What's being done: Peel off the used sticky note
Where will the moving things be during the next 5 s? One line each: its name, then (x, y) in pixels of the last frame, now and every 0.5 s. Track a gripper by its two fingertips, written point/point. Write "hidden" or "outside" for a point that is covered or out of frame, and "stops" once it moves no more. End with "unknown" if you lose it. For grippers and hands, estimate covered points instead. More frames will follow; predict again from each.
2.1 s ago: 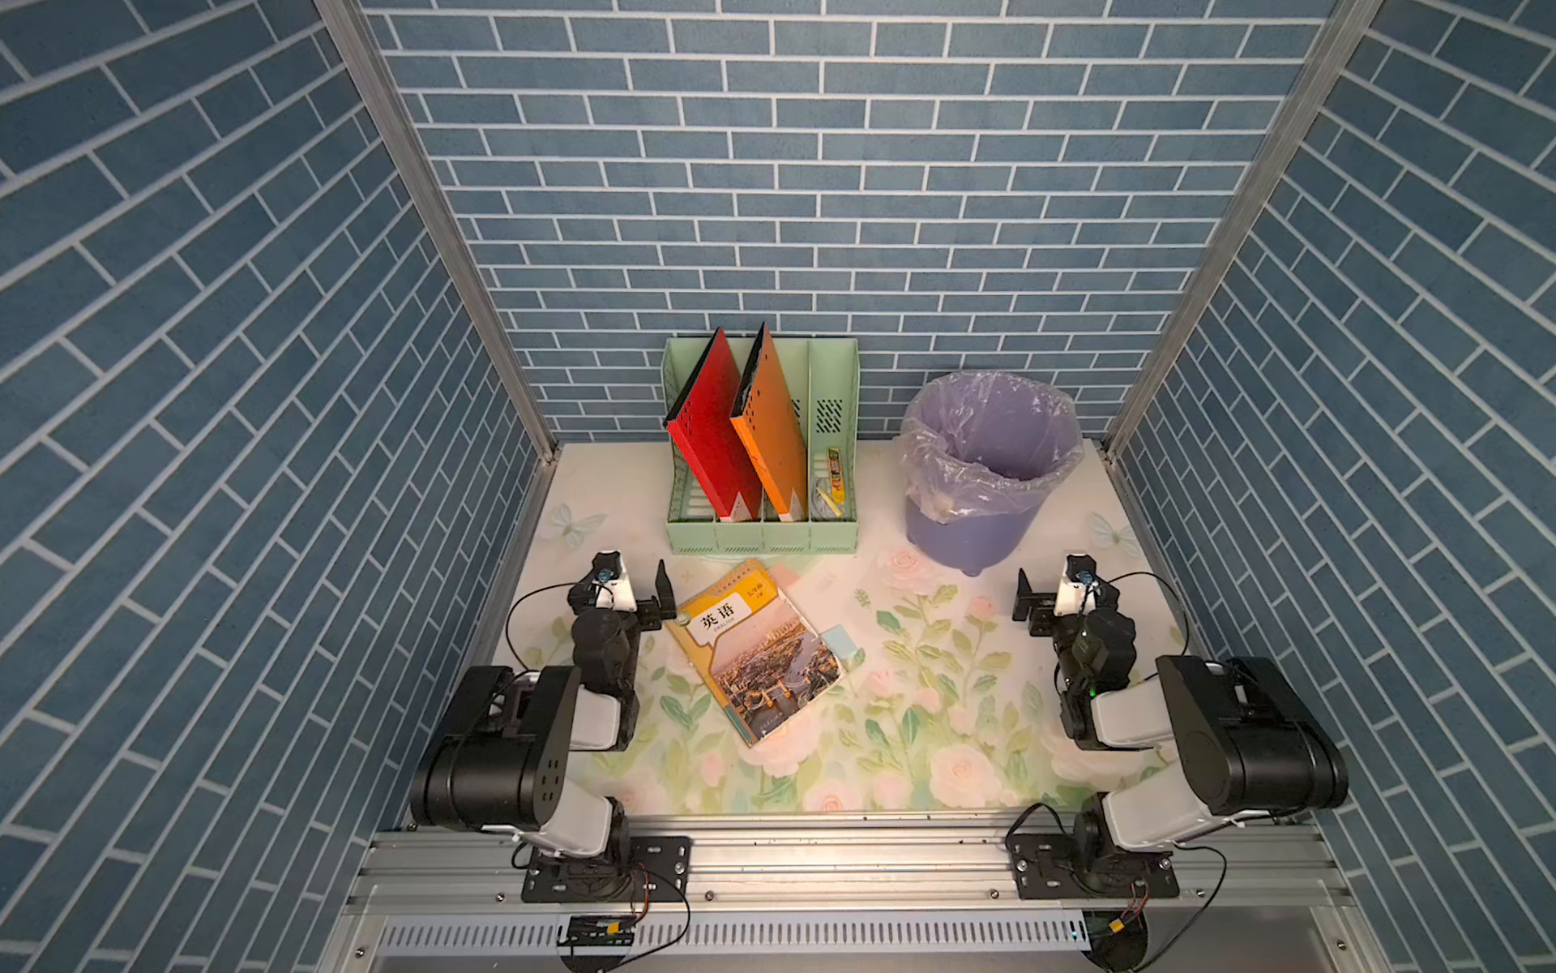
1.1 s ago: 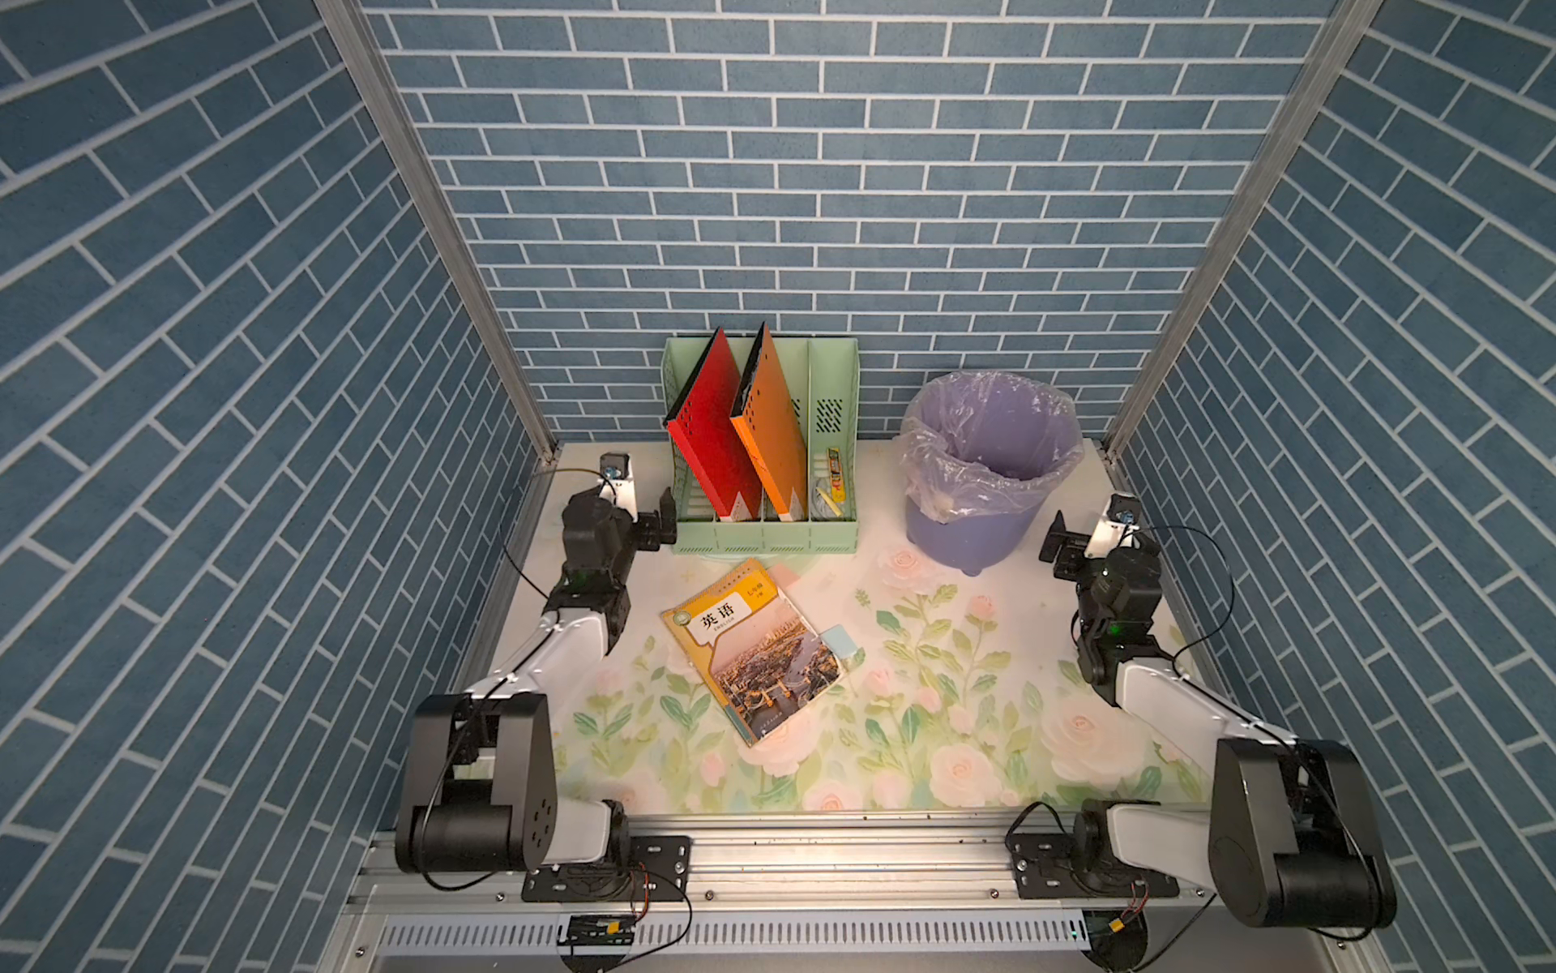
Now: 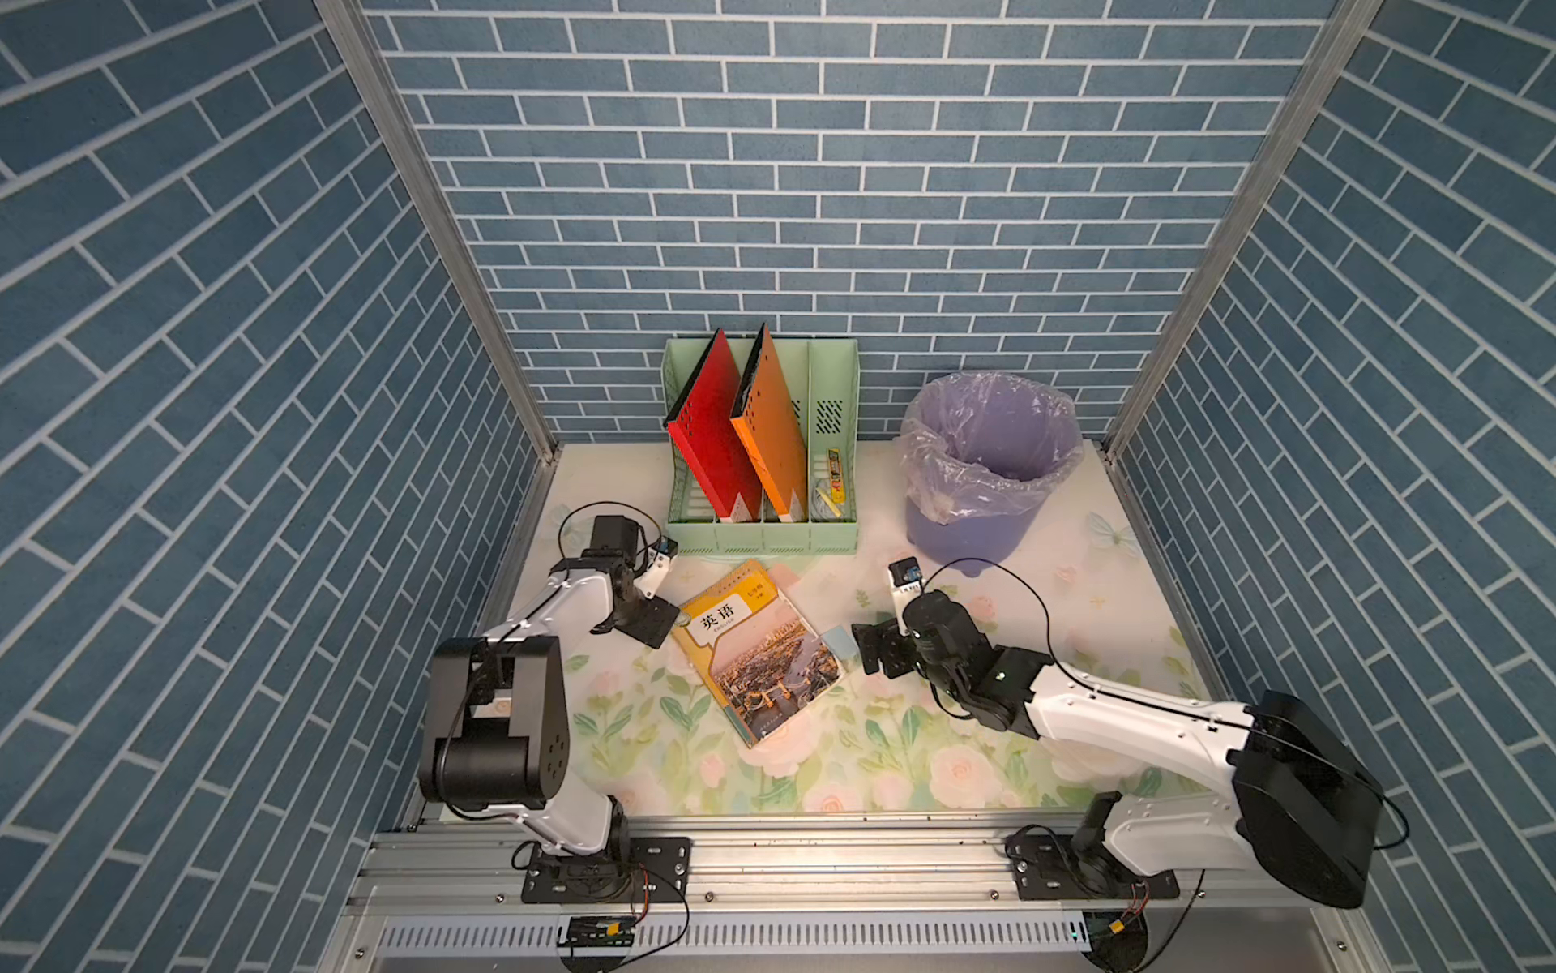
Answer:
English textbook: (754, 649) (756, 649) (788, 645) (818, 649) (824, 649) (827, 657) (827, 674) stops
robot's left gripper: (624, 608)/(666, 629) (630, 616)/(665, 633) (687, 605)/(716, 627) (734, 625)/(757, 653) (731, 609)/(754, 635) (741, 616)/(761, 641) (750, 627)/(768, 655) (759, 622)/(775, 645) stops
robot's right gripper: (855, 627)/(909, 608) (767, 609)/(810, 589) (791, 636)/(831, 620) (844, 647)/(888, 640) (861, 630)/(897, 629) (854, 670)/(882, 667) (865, 657)/(902, 656) (867, 611)/(899, 614) (856, 619)/(886, 622) stops

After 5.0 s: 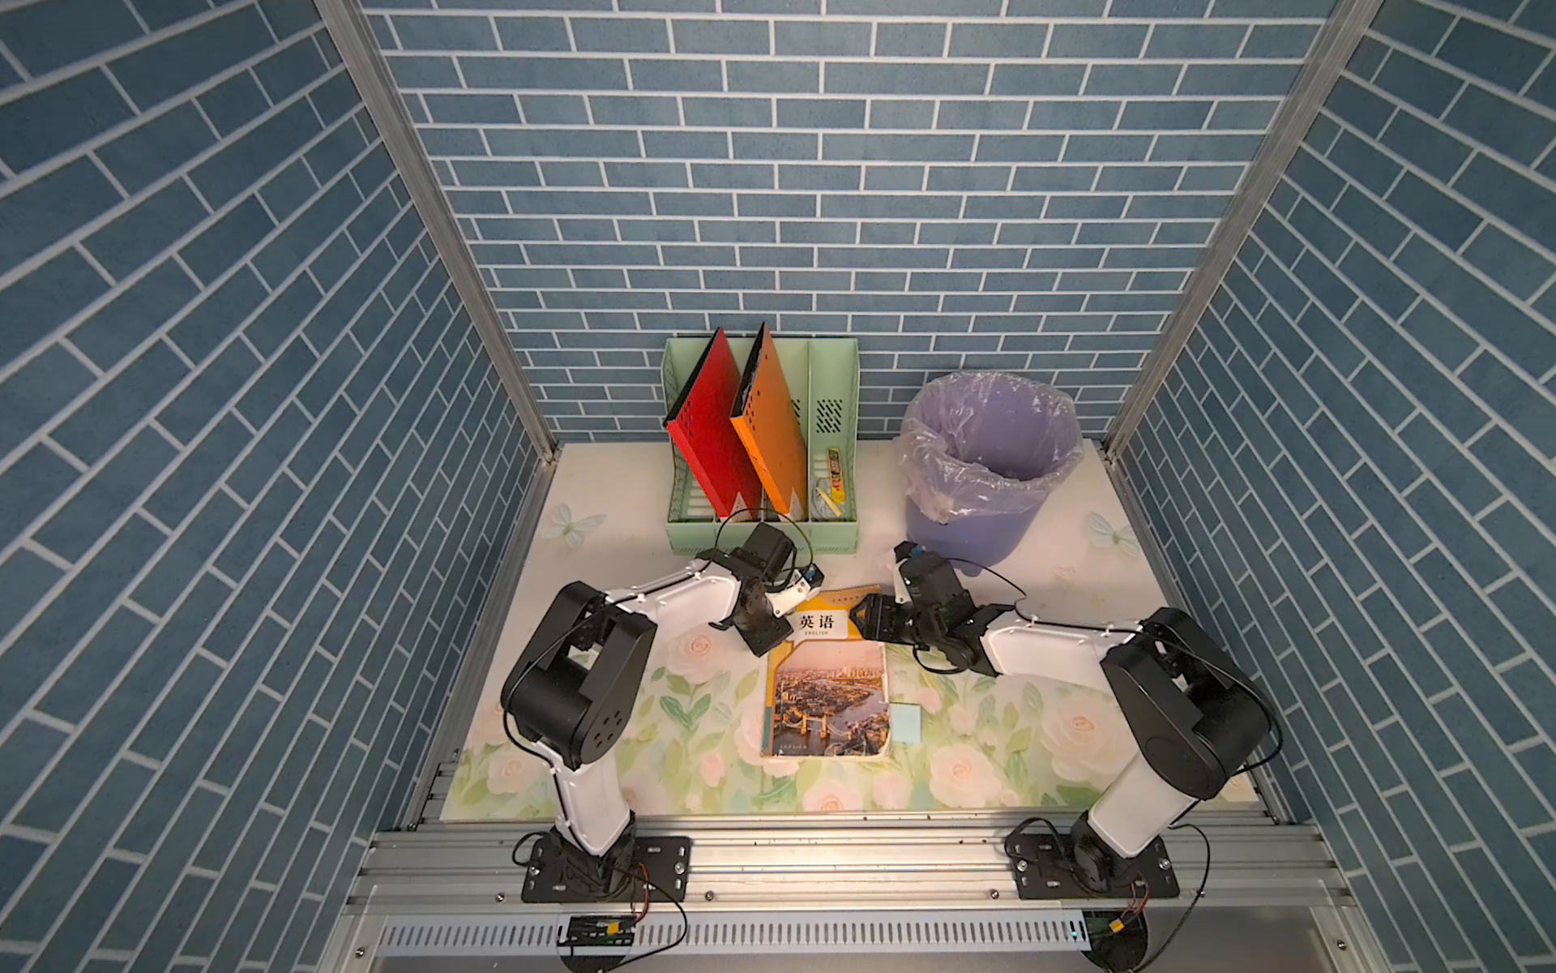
English textbook: (827, 674) (827, 674) (827, 674) (827, 674) (827, 673) (824, 671) (812, 668) (800, 666) (788, 662) stops
robot's left gripper: (761, 622)/(776, 643) (761, 622)/(776, 643) (761, 622)/(776, 643) (761, 622)/(776, 643) (761, 622)/(776, 643) (761, 622)/(776, 643) (739, 593)/(757, 612) (622, 545)/(650, 558) (623, 552)/(650, 566) (700, 573)/(722, 589) (734, 621)/(753, 638)
robot's right gripper: (849, 615)/(878, 618) (846, 621)/(882, 617) (842, 623)/(876, 617) (855, 622)/(889, 621) (847, 621)/(877, 621) (844, 621)/(867, 622) (825, 610)/(829, 610) (737, 603)/(753, 601) (678, 636)/(718, 633) (774, 583)/(805, 586) (850, 601)/(881, 611)

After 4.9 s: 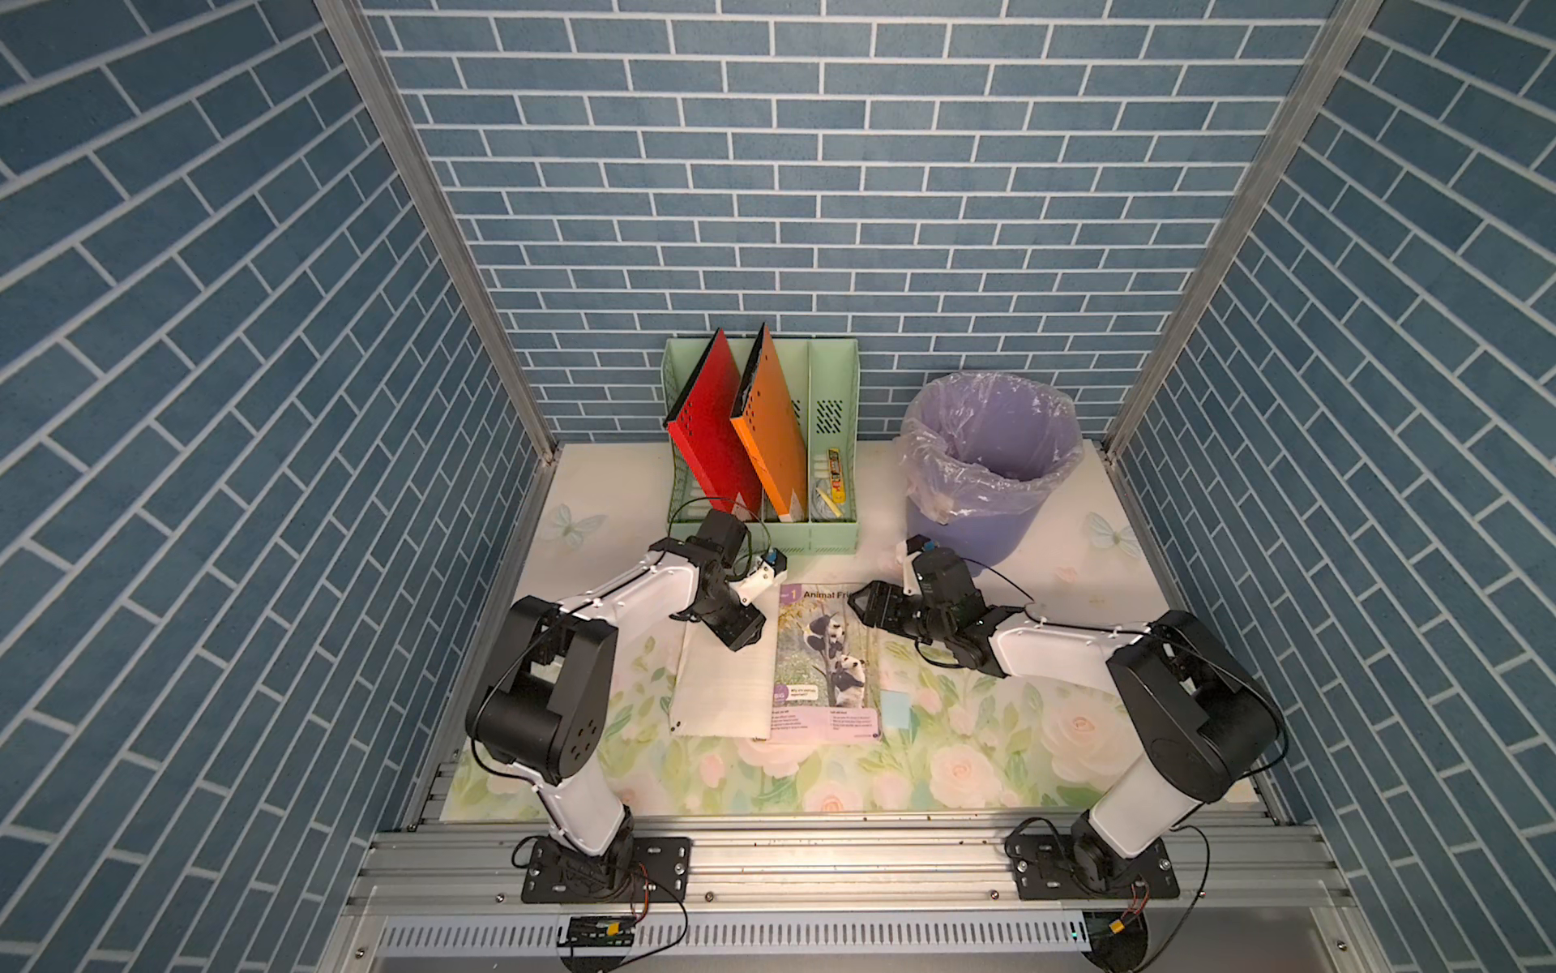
robot's right gripper: (849, 599)/(880, 609) (848, 608)/(878, 617) (844, 605)/(872, 613) (829, 603)/(857, 607) (829, 606)/(854, 608) (824, 629)/(853, 627) (827, 631)/(859, 626) (841, 624)/(876, 623) (828, 606)/(860, 607) stops

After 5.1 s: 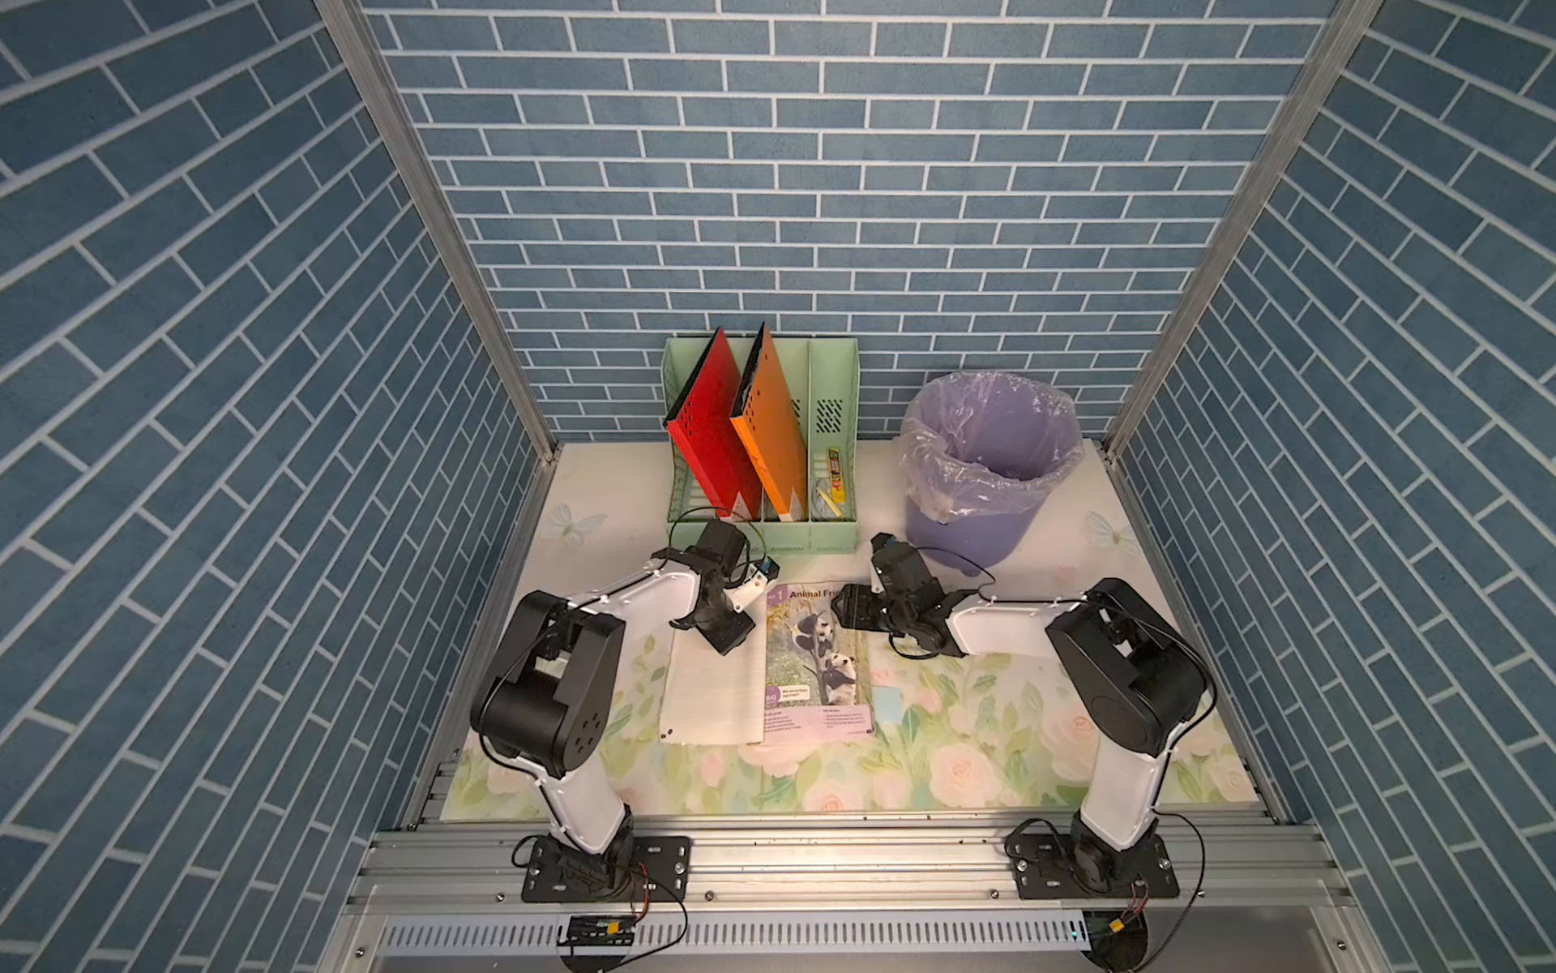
English textbook: (768, 659) (765, 662) (763, 662) (763, 662) (764, 661) (757, 662) (717, 678) (695, 696) stops
robot's left gripper: (723, 623)/(740, 642) (722, 623)/(740, 642) (722, 624)/(740, 642) (723, 623)/(740, 642) (723, 623)/(740, 642) (721, 606)/(740, 624) (646, 522)/(672, 536) (647, 564)/(671, 575) (699, 618)/(719, 631) (683, 629)/(703, 645) (668, 624)/(688, 642)
robot's right gripper: (832, 604)/(862, 607) (825, 609)/(854, 609) (815, 605)/(846, 600) (813, 604)/(844, 596) (824, 610)/(834, 607) (812, 597)/(814, 597) (710, 610)/(712, 609) (664, 661)/(666, 659) (649, 673)/(652, 671) (703, 645)/(729, 631) (747, 636)/(771, 629)

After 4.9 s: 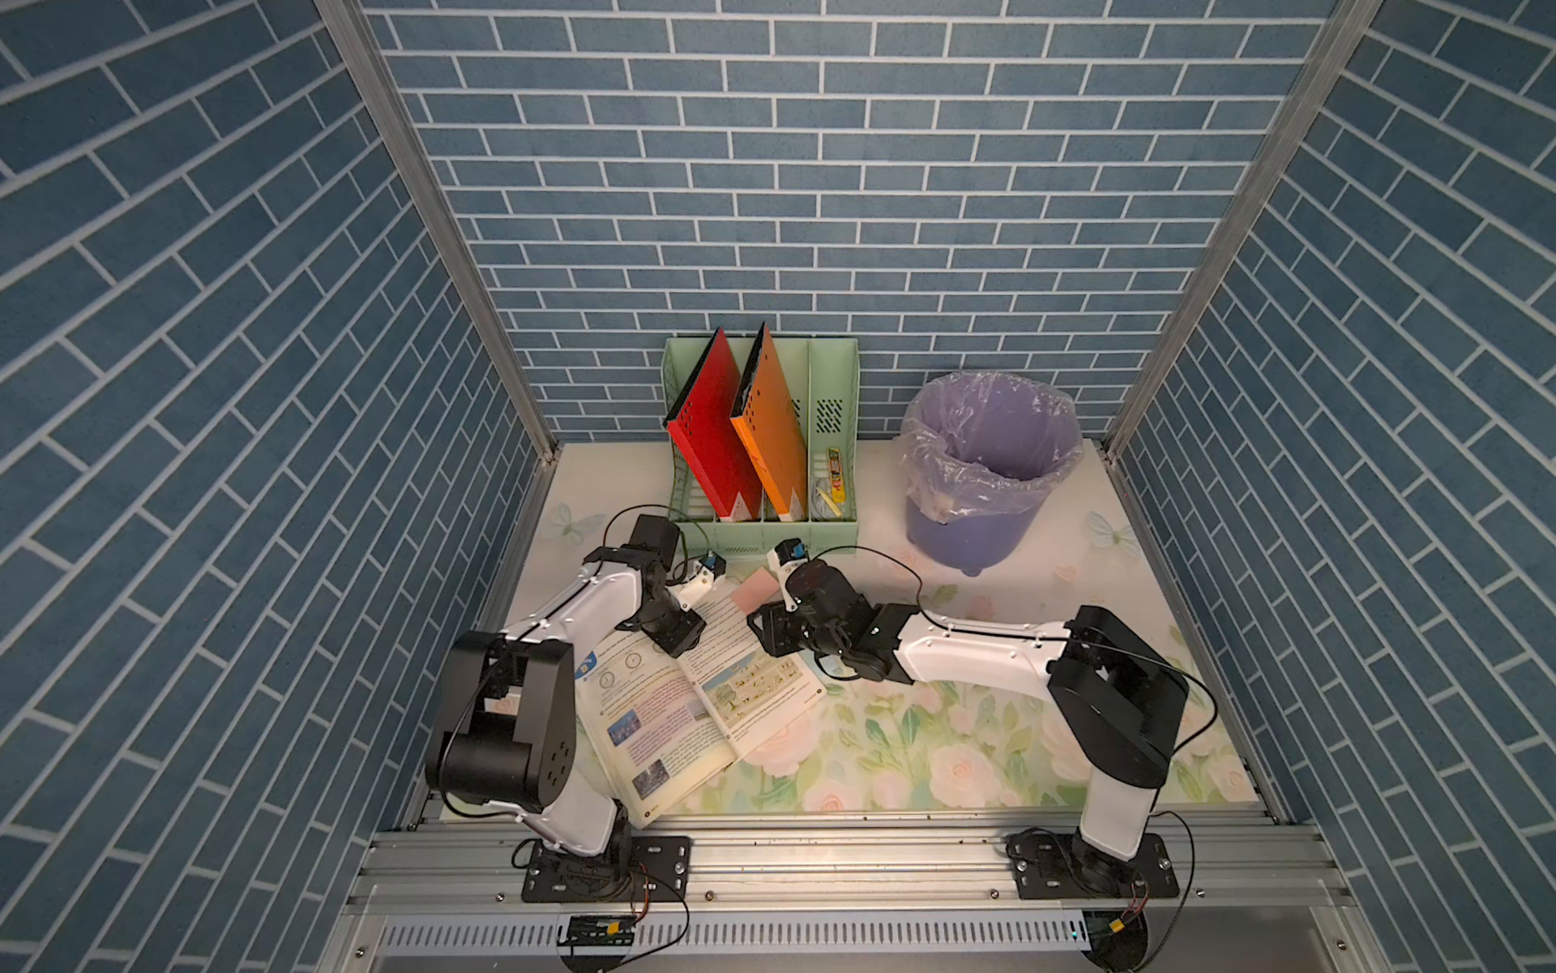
English textbook: (693, 696) (693, 696) (688, 698) (710, 686) (741, 681) (766, 676) stops
pink sticky note: (759, 589) (759, 589) (746, 596) (797, 611) (843, 628) (880, 642) stops
robot's left gripper: (673, 627)/(694, 645) (645, 633)/(666, 654) (623, 682)/(643, 706) (649, 652)/(668, 675) (733, 604)/(750, 629) (821, 611)/(835, 637) (841, 618)/(853, 638) (862, 598)/(873, 614) stops
robot's right gripper: (746, 621)/(768, 615) (746, 619)/(775, 612) (760, 632)/(763, 631) (802, 649)/(804, 648) (859, 672)/(883, 671) (899, 636)/(921, 643) (890, 639)/(903, 644) (892, 633)/(901, 635) stops

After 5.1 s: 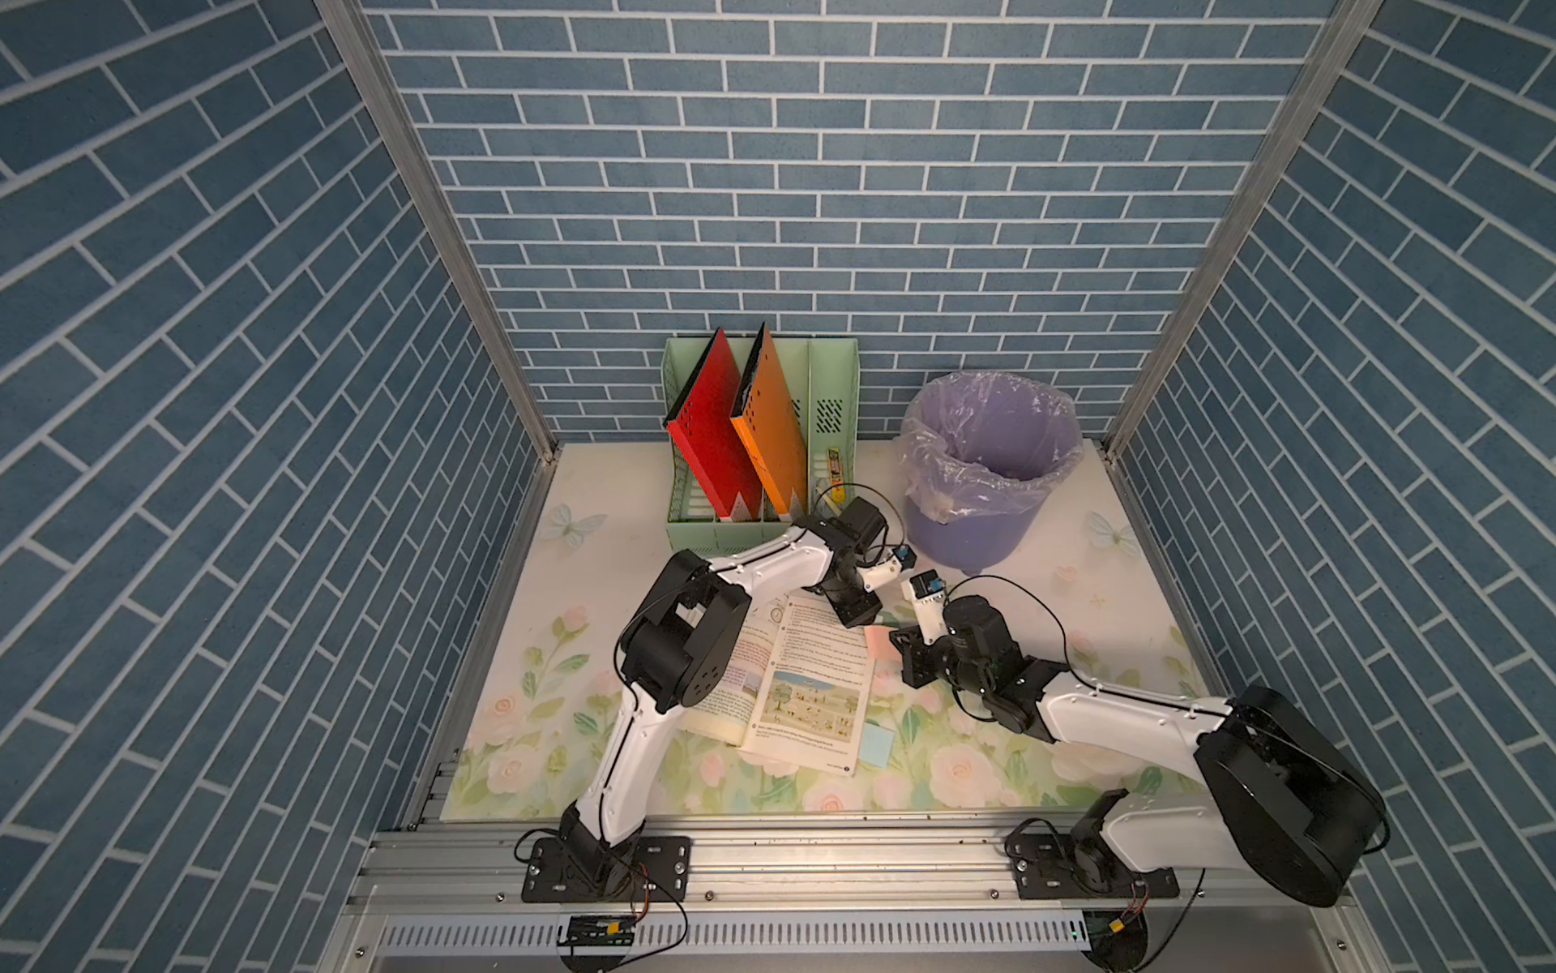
pink sticky note: (885, 642) (929, 527) (972, 411) hidden hidden hidden hidden hidden hidden hidden hidden
robot's left gripper: (857, 604)/(868, 622) (849, 596)/(861, 612) (780, 578)/(794, 596) (731, 617)/(746, 636) (727, 618)/(742, 637) (727, 614)/(742, 633) (719, 616)/(734, 634) (688, 651)/(704, 670) (702, 666)/(715, 684) (719, 667)/(732, 685) (721, 667)/(734, 685)
robot's right gripper: (890, 637)/(891, 636) (903, 578)/(904, 578) (985, 405)/(987, 405) (1010, 399)/(1016, 399) (988, 395)/(1033, 396) (952, 404)/(1009, 393) (930, 453)/(991, 444) (898, 655)/(943, 660) (864, 647)/(903, 656) (842, 606)/(879, 614) (857, 682)/(893, 688)

